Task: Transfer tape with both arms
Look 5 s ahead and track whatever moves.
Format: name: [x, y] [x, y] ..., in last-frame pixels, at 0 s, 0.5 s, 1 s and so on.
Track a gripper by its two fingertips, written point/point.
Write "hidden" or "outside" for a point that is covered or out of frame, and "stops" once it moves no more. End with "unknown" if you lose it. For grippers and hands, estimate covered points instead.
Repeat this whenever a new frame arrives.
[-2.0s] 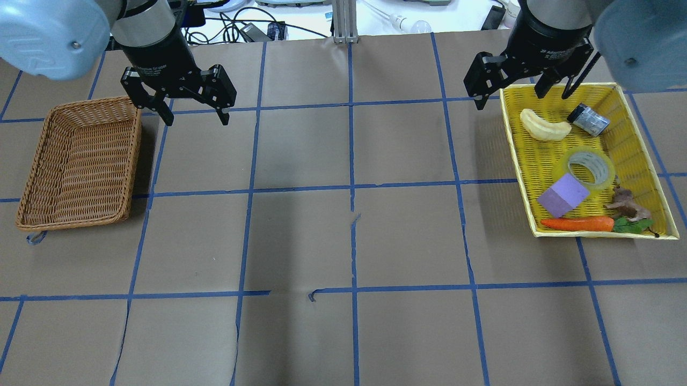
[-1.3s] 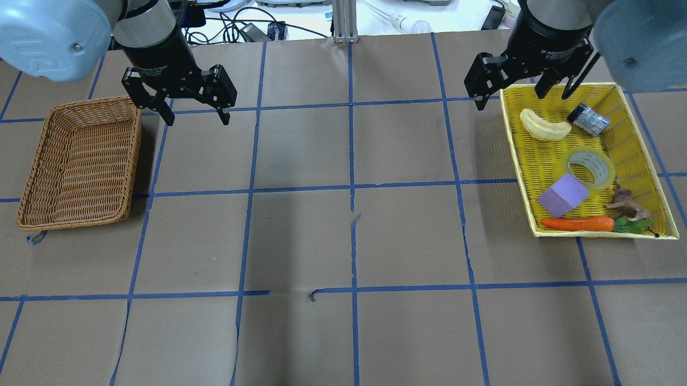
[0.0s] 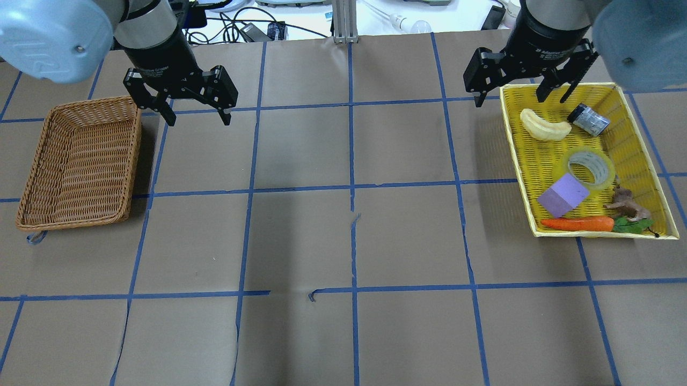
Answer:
yellow tape roll: [588, 170] [588, 170] [588, 170] [588, 170] [588, 170] [588, 170] [588, 170] [588, 170] [593, 147] [550, 119] [489, 99]
robot's right gripper: [479, 102]/[536, 98] [479, 106]/[536, 102] [482, 108]/[538, 103] [526, 118]/[574, 107] [579, 146]/[611, 130] [590, 159]/[617, 138] [588, 165]/[613, 146] [591, 165]/[607, 154] [605, 140]/[612, 136] [585, 93]/[593, 88] [505, 87]/[513, 83]

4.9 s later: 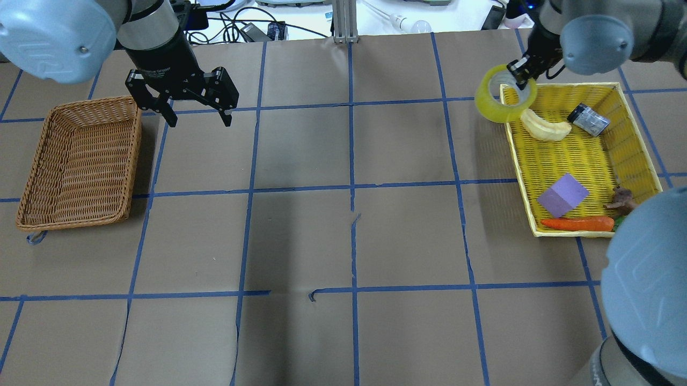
yellow tape roll: [506, 94] [400, 122] [354, 160] [356, 170] [357, 177] stops
robot's left gripper: [177, 124]/[227, 122] [177, 124]/[227, 122] [177, 124]/[227, 123] [177, 124]/[227, 123] [177, 124]/[227, 123] [180, 117]/[230, 115] [231, 111]/[278, 104] [302, 127]/[343, 118] [323, 158]/[362, 152] [320, 182]/[356, 177] [322, 179]/[355, 176]
robot's right gripper: [520, 84]/[529, 81] [414, 116]/[423, 114] [372, 155]/[380, 154] [369, 174]/[377, 173] [359, 158]/[390, 155] [385, 116]/[429, 111] [447, 100]/[500, 93] [464, 103]/[522, 96] stops

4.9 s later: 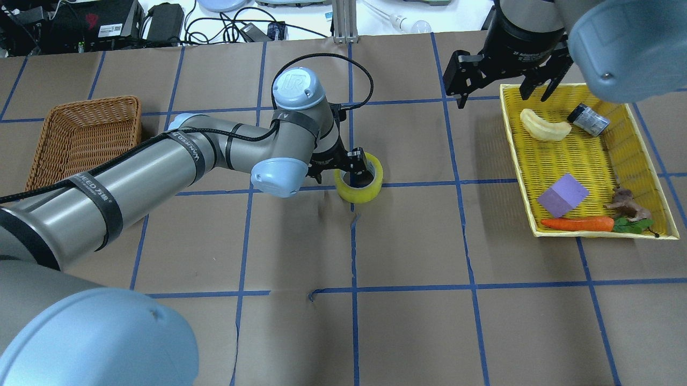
yellow tape roll: [357, 177] [350, 172] [326, 161] [258, 140] [173, 139] [109, 152] [84, 163] [87, 168] stops
robot's left gripper: [321, 180]/[355, 176] [332, 179]/[345, 178] [305, 163]/[314, 162] [239, 145]/[247, 144] [142, 144]/[152, 142] [77, 158]/[86, 157] [60, 164]/[69, 164] [63, 167]/[72, 167] [35, 152]/[70, 153] [80, 128]/[122, 126] [138, 120]/[181, 113]

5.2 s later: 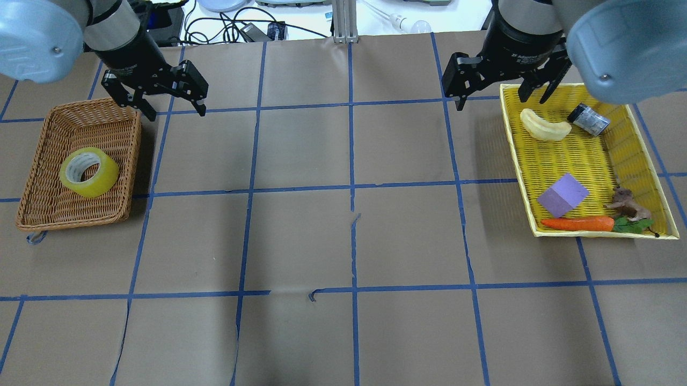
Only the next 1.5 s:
robot's left gripper: [155, 118]/[201, 113] [181, 118]/[229, 114] [181, 128]/[230, 124] [183, 129]/[231, 125]

